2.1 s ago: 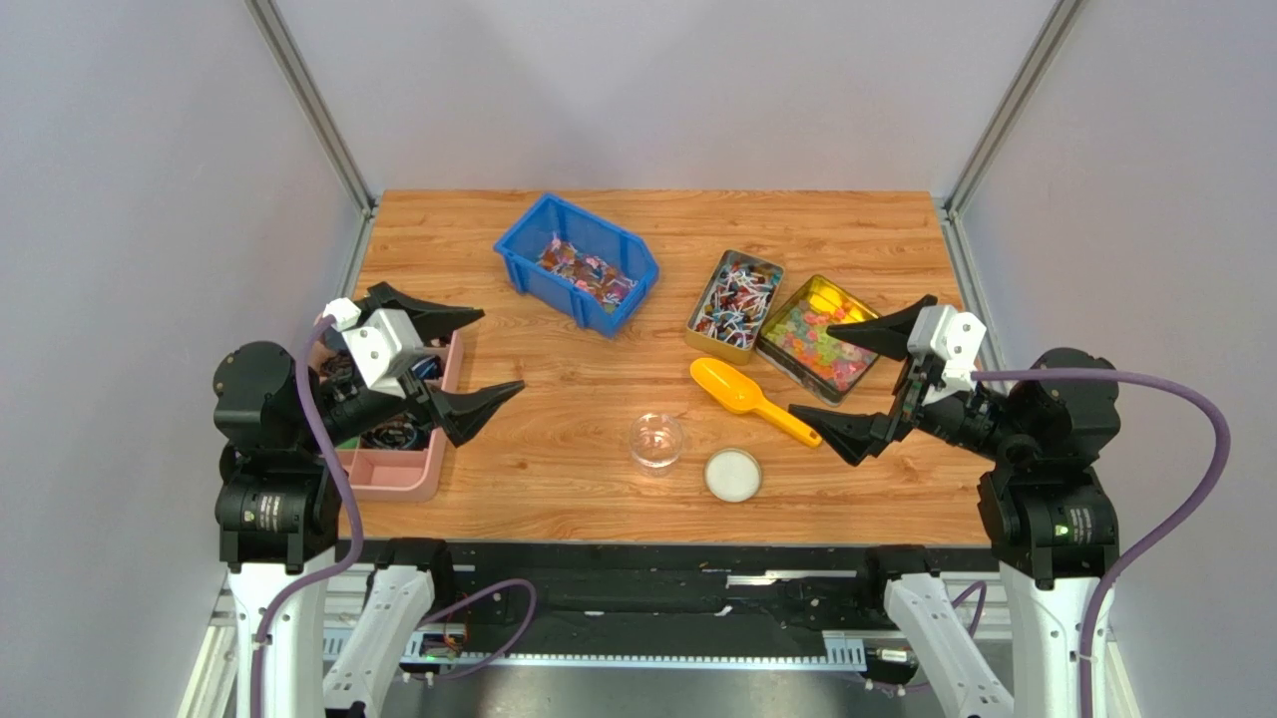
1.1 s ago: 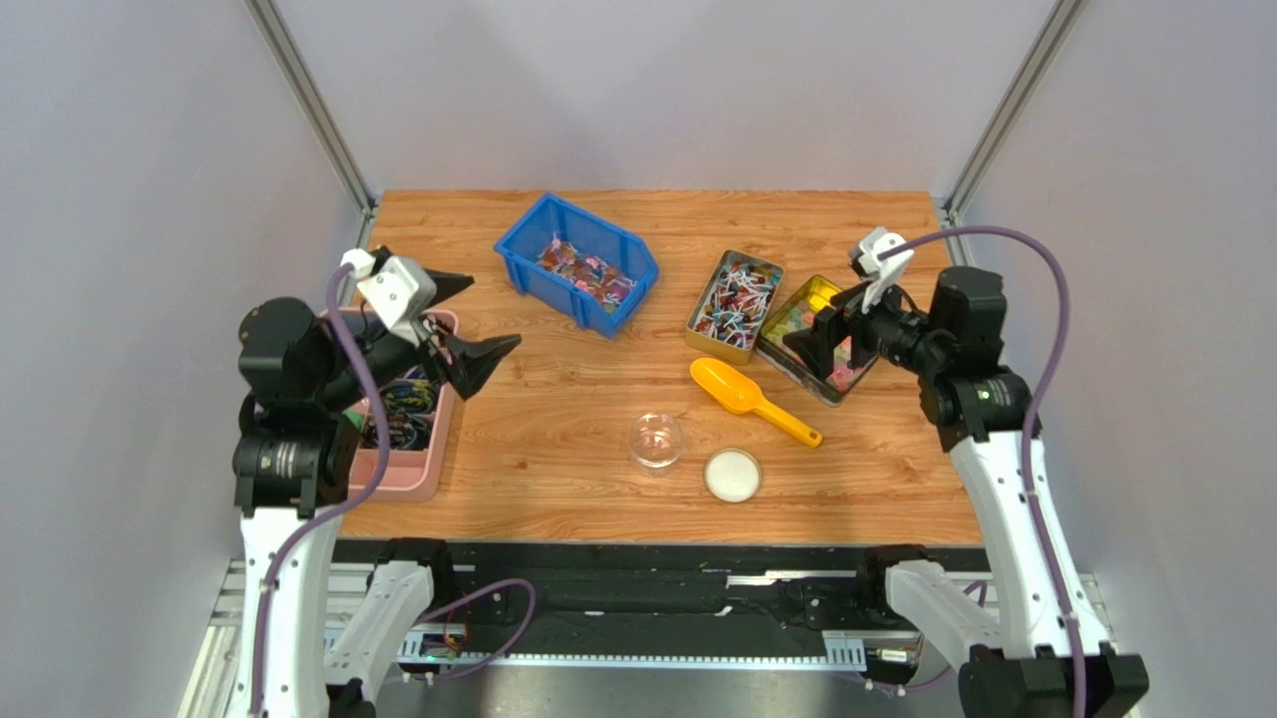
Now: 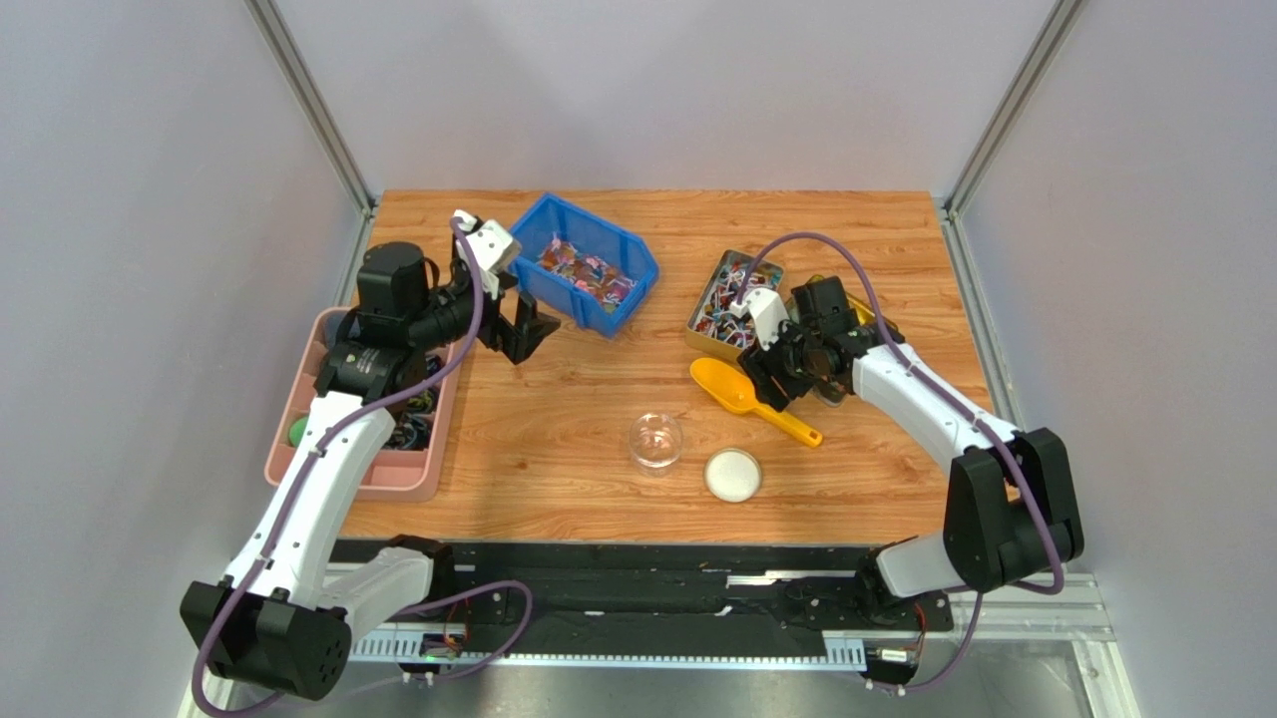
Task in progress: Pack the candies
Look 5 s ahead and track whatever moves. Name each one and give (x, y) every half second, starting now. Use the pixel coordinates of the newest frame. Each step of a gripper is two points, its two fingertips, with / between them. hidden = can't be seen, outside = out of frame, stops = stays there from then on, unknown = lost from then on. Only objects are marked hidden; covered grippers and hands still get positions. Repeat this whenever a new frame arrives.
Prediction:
yellow plastic scoop: (750, 399) (750, 399) (750, 399) (749, 392) (732, 379) (709, 354) (696, 330) (682, 331) stops
robot's left gripper: (518, 282)/(559, 321) (518, 282)/(559, 322) (518, 282)/(559, 321) (520, 285)/(560, 324) (543, 288)/(574, 329) (582, 283)/(596, 321) (616, 310)/(626, 333) (628, 319)/(636, 340) (632, 325)/(637, 339) stops
robot's right gripper: (759, 398)/(780, 375) (755, 413)/(775, 388) (754, 428)/(772, 405) (764, 411)/(769, 405) (743, 397)/(747, 388) (742, 362)/(745, 351) (720, 339)/(724, 329) (699, 346)/(702, 336) (693, 340)/(697, 330) (690, 342)/(693, 332) (684, 353)/(688, 343)

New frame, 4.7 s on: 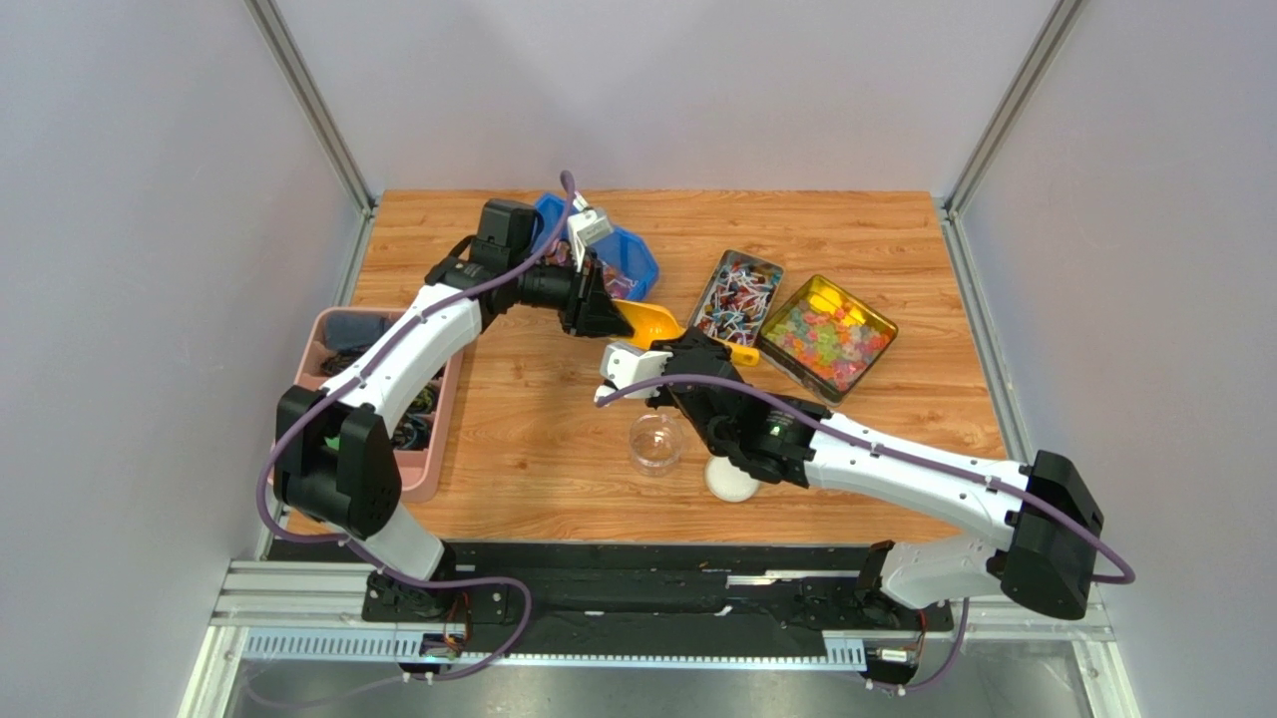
robot's left gripper: (631, 327)/(635, 333) (634, 334)/(636, 338) (634, 340)/(635, 345) (634, 341)/(634, 346) (636, 345)/(637, 349) (636, 349)/(637, 353) (638, 355)/(638, 359) (641, 357)/(641, 361) (641, 357)/(641, 361) (632, 325)/(640, 347) (592, 255)/(614, 277)
robot's right gripper: (687, 346)/(691, 336) (682, 377)/(700, 329) (690, 370)/(699, 345) (674, 363)/(681, 345) (671, 366)/(678, 347) (674, 367)/(679, 353) (675, 374)/(680, 360) (672, 381)/(681, 355) (677, 379)/(682, 363) (671, 368)/(676, 353) (694, 345)/(701, 331)

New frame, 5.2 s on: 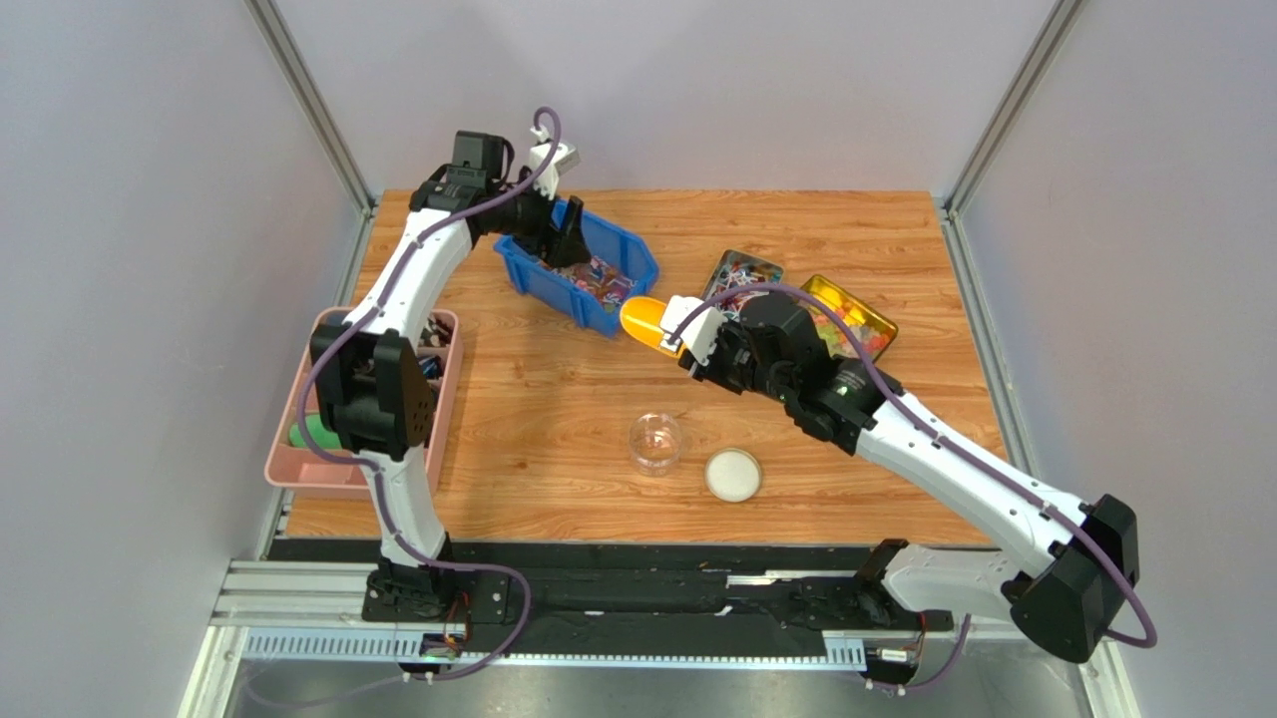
yellow plastic scoop: (688, 343) (690, 353) (692, 359) (692, 362) (685, 282) (641, 274) (622, 290) (615, 299) (602, 307) stops
blue candy bin: (577, 263) (577, 263) (577, 263) (578, 267) (580, 278) (585, 284) (588, 292) stops
robot's left gripper: (562, 237)/(592, 259) (528, 204)/(563, 226) (521, 218)/(552, 241) (525, 236)/(537, 247) (540, 249)/(543, 252) (544, 254)/(547, 256) (547, 265)/(551, 266) stops
robot's right gripper: (696, 356)/(703, 342) (698, 366)/(704, 353) (699, 371)/(705, 358) (699, 376)/(704, 363) (696, 288)/(703, 276) (663, 282)/(668, 269) (671, 295)/(675, 282) (680, 308)/(682, 296) (665, 314)/(667, 302) (658, 323)/(660, 311) (627, 312)/(630, 301)

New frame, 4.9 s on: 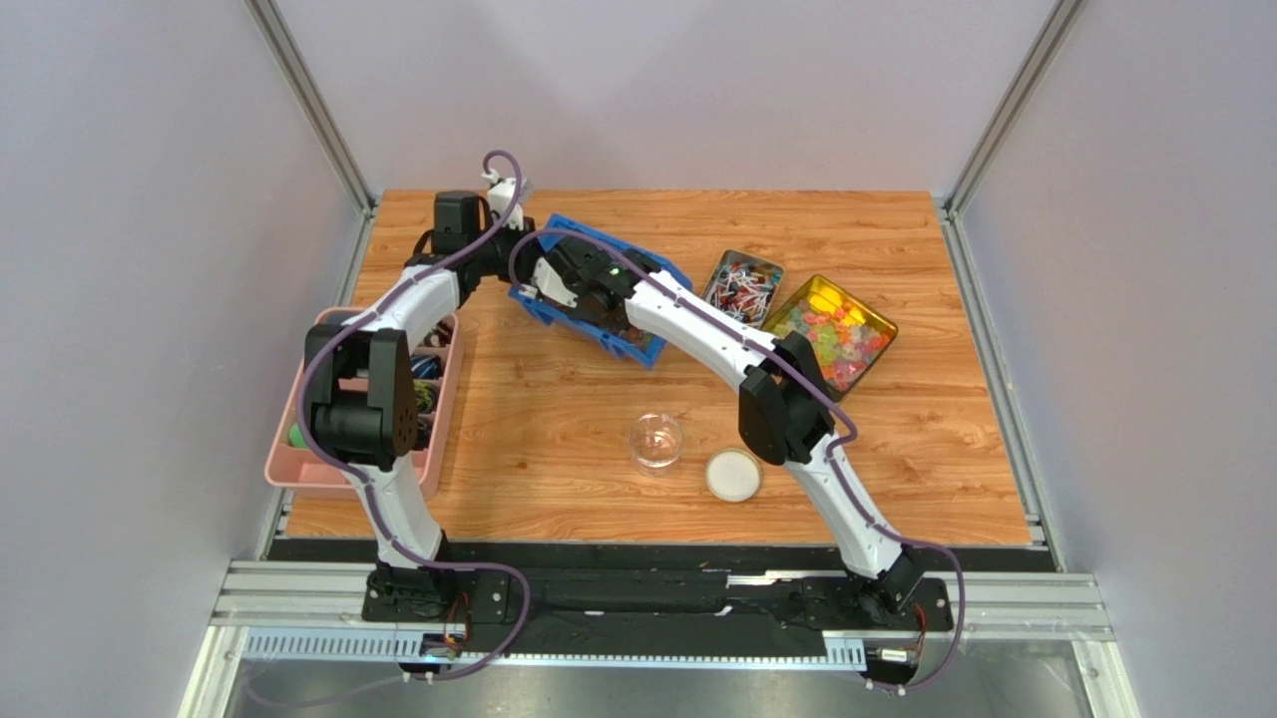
yellow plastic scoop: (595, 305) (602, 306) (607, 306) (609, 301) (605, 301) (604, 302) (608, 297) (614, 294) (626, 293) (634, 285) (658, 259)
small pink candy: hidden hidden hidden hidden hidden hidden hidden (571, 273) (578, 268) (583, 256) (607, 227)
robot's left gripper: (555, 266)/(559, 267) (551, 266)/(555, 267) (547, 272)/(551, 273) (545, 267)/(549, 268) (543, 268)/(547, 269) (552, 272)/(556, 272) (551, 282)/(555, 282) (555, 279)/(559, 280) (553, 275)/(557, 275) (541, 269)/(546, 270) (527, 269)/(532, 269)
robot's right gripper: (628, 313)/(632, 301) (619, 315)/(624, 304) (612, 319)/(618, 310) (610, 309)/(616, 301) (607, 310)/(613, 301) (611, 308)/(618, 299) (616, 301)/(623, 292) (619, 297)/(627, 288) (632, 304)/(640, 295) (634, 297)/(642, 288) (656, 267)/(665, 258)

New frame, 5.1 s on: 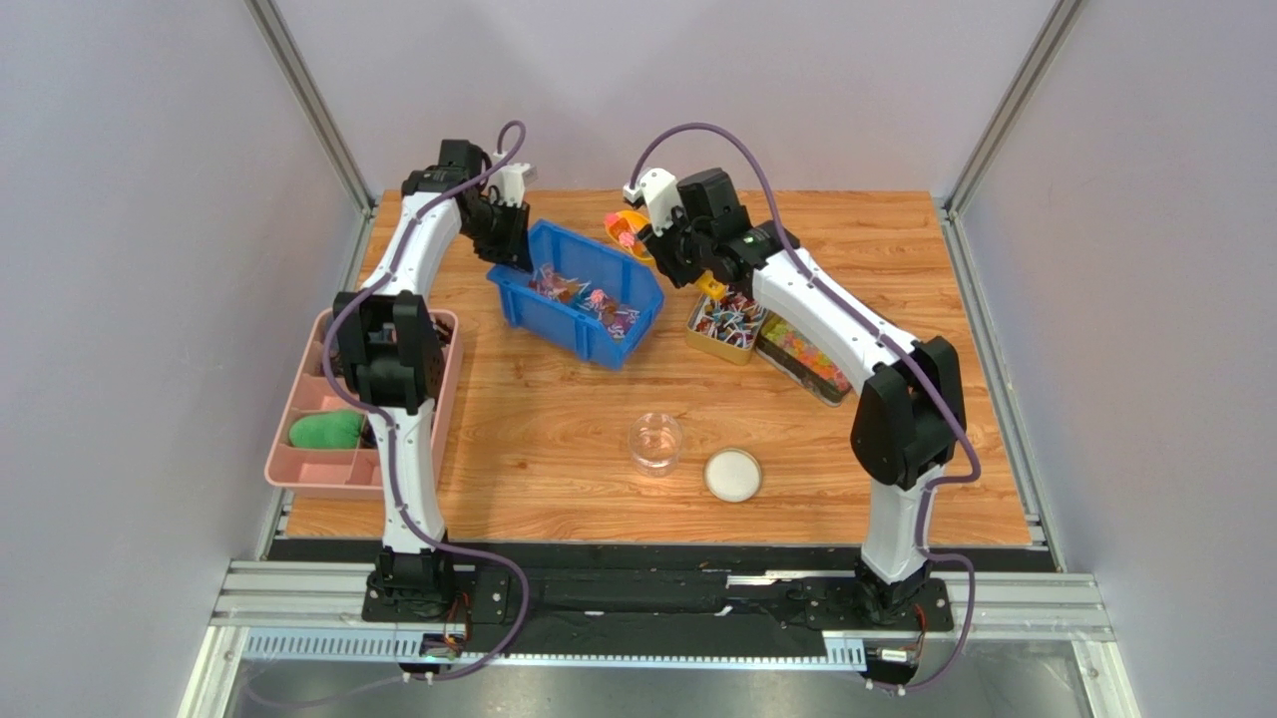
yellow plastic scoop: (663, 253) (684, 281) (710, 332) (718, 393) (726, 419) (722, 426) (709, 419) (706, 413) (647, 329) (679, 288) (681, 286)
blue candy bin: (577, 293) (567, 291) (565, 293) (563, 298) (563, 302) (564, 305) (565, 305) (566, 305) (570, 285) (595, 288) (604, 287)
small pink candy: (613, 221) (624, 249) (648, 306) (647, 385) (608, 389) (595, 388) stops
robot's left gripper: (527, 269)/(532, 270) (517, 269)/(521, 269) (514, 269)/(519, 269) (511, 276)/(515, 277) (511, 280)/(516, 281) (513, 284)/(518, 284) (514, 283)/(518, 284) (516, 284)/(520, 285) (528, 257)/(533, 258) (552, 265)/(556, 265) (575, 275)/(577, 274)
robot's right gripper: (662, 268)/(671, 259) (684, 298)/(693, 289) (712, 349)/(719, 338) (728, 413)/(733, 401) (737, 437)/(740, 424) (738, 437)/(740, 423) (733, 429)/(734, 415) (733, 416)/(734, 401) (686, 332)/(689, 317) (688, 301)/(695, 288) (687, 303)/(695, 290)

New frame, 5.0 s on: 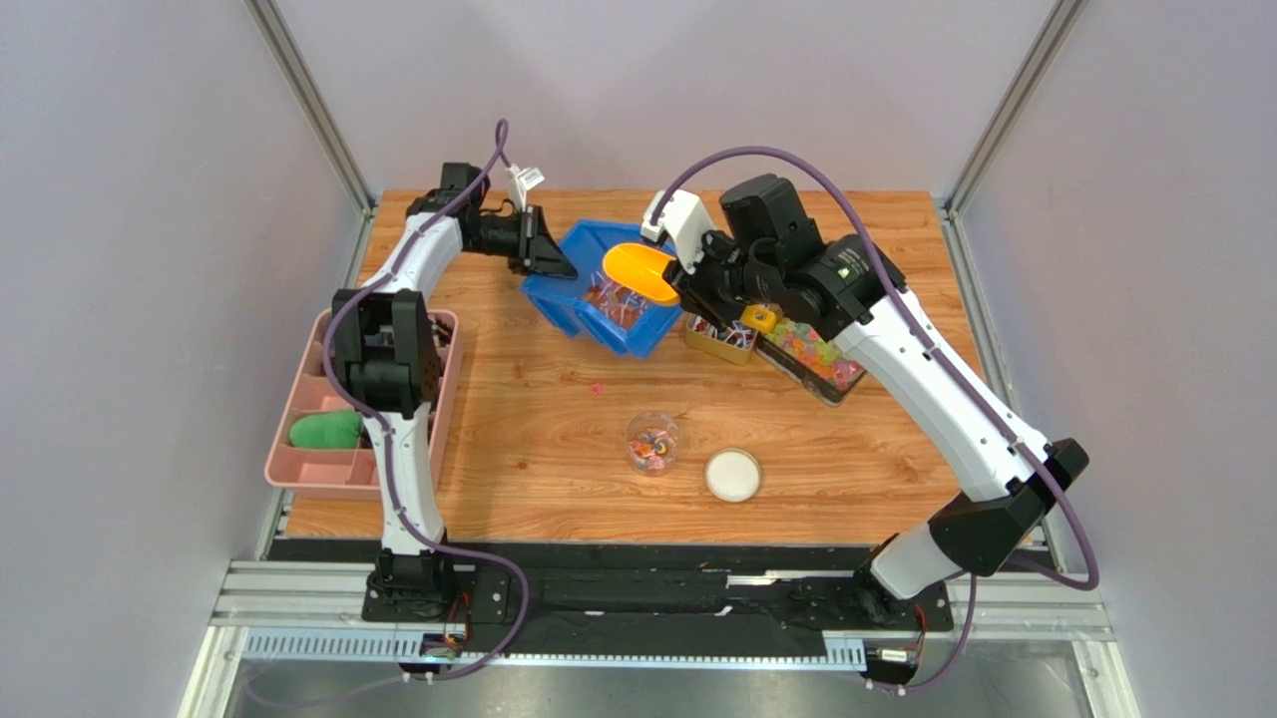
yellow plastic scoop: (680, 287) (680, 287) (678, 299) (665, 318) (635, 330) (615, 337) (607, 347) (611, 345) (616, 334) (624, 315) (628, 310)
blue candy bin: (605, 287) (603, 285) (603, 311) (597, 296) (597, 309) (589, 321) (594, 331) (595, 328) (598, 315) (594, 297) (594, 301)
robot's left gripper: (576, 274)/(578, 274) (574, 277)/(576, 276) (557, 286)/(561, 287) (558, 267)/(562, 268) (556, 277)/(560, 278) (550, 286)/(554, 288) (557, 296)/(562, 298) (555, 295)/(559, 297) (560, 290)/(564, 292) (552, 268)/(556, 269) (554, 275)/(557, 276)
robot's right gripper: (687, 303)/(695, 290) (685, 304)/(693, 291) (683, 315)/(690, 302) (684, 324)/(690, 311) (691, 338)/(692, 324) (674, 343)/(674, 330) (644, 362)/(645, 350) (622, 364)/(625, 352) (611, 352)/(616, 341) (625, 328)/(631, 318) (634, 324)/(639, 314)

